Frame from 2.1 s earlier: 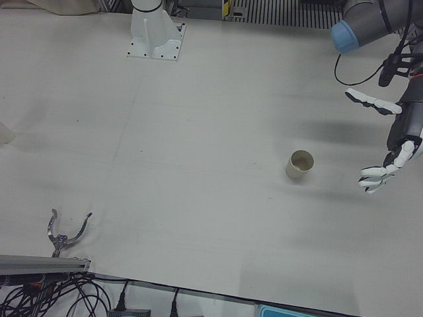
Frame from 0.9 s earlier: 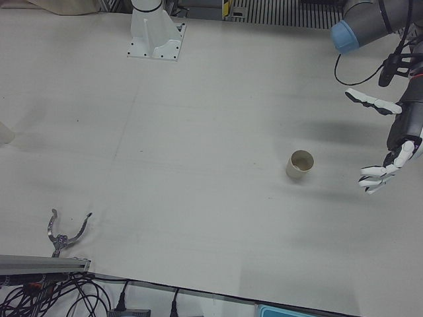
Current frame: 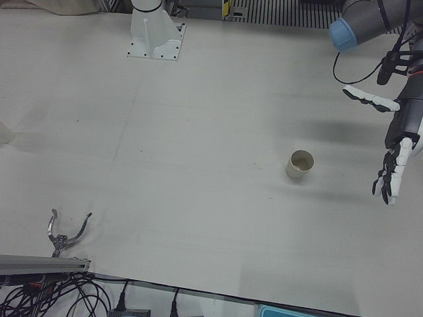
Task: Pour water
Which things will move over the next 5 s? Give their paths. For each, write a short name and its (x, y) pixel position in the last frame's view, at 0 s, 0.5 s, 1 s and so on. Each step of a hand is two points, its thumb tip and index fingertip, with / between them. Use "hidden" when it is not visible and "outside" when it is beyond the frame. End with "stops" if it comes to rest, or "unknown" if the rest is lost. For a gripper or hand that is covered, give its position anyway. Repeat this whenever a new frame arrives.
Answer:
right robot hand: (344, 89)/(392, 197) (333, 68)/(375, 173) (322, 47)/(357, 149) (312, 32)/(344, 127) (307, 42)/(347, 116) (306, 55)/(352, 114) (314, 77)/(358, 135) (323, 99)/(365, 157) (331, 118)/(373, 174) (339, 126)/(383, 180) (343, 131)/(388, 183)

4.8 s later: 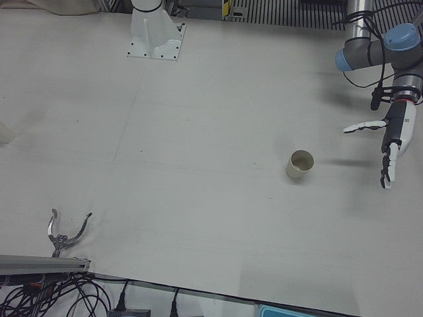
right robot hand: (344, 131)/(390, 183) (340, 131)/(386, 183) (335, 133)/(379, 184) (317, 139)/(349, 189) (302, 144)/(324, 193) (297, 145)/(316, 194) (292, 147)/(308, 195) (293, 147)/(308, 196) (293, 148)/(307, 195) (292, 147)/(301, 186) (291, 147)/(295, 177)

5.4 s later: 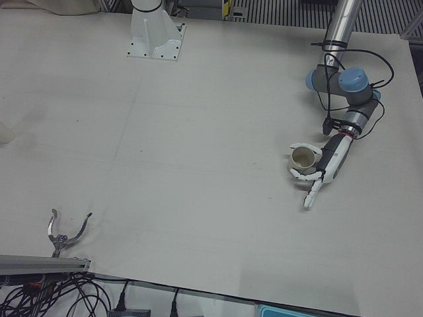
right robot hand: (291, 147)/(291, 170) (288, 147)/(288, 168) (285, 147)/(285, 167) (282, 148)/(282, 166) (285, 147)/(285, 164) (286, 147)/(287, 164) (287, 147)/(287, 164) stops

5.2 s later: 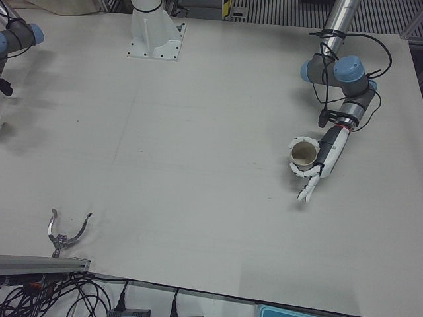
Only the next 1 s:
beige cup: (303, 156) (239, 149) (198, 145)
right robot hand: (290, 147)/(290, 164) (233, 136)/(226, 158) (197, 129)/(184, 155)

